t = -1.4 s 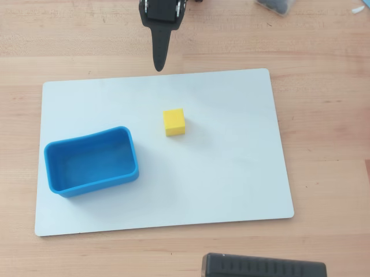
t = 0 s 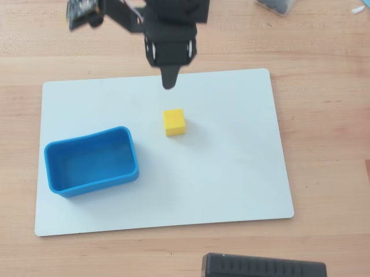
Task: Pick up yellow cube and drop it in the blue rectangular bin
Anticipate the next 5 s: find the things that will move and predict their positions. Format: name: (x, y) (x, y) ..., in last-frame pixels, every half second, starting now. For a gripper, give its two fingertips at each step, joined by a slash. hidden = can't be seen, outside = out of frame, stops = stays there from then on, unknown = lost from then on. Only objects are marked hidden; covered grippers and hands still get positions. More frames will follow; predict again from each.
yellow cube: (174, 122) (174, 122) (174, 122) (174, 123) (173, 114) (169, 109) (162, 111) (113, 117) (83, 140) (76, 164) (76, 168)
gripper: (170, 94)/(170, 94) (179, 110)/(179, 109) (176, 110)/(175, 91) (174, 115)/(173, 96) (171, 115)/(170, 100) (168, 110)/(168, 99) (160, 116)/(160, 105) (112, 121)/(116, 110) (73, 147)/(80, 136) (75, 153)/(82, 141) (92, 148)/(100, 134)

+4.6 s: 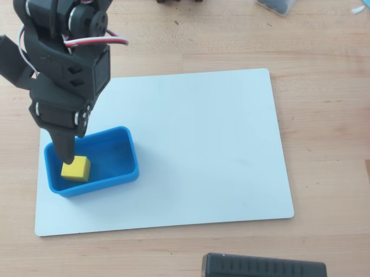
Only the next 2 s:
gripper: (75, 153)/(84, 139) (104, 145)/(108, 136) (166, 90)/(167, 89) (170, 71)/(170, 71) (172, 75)/(172, 75)

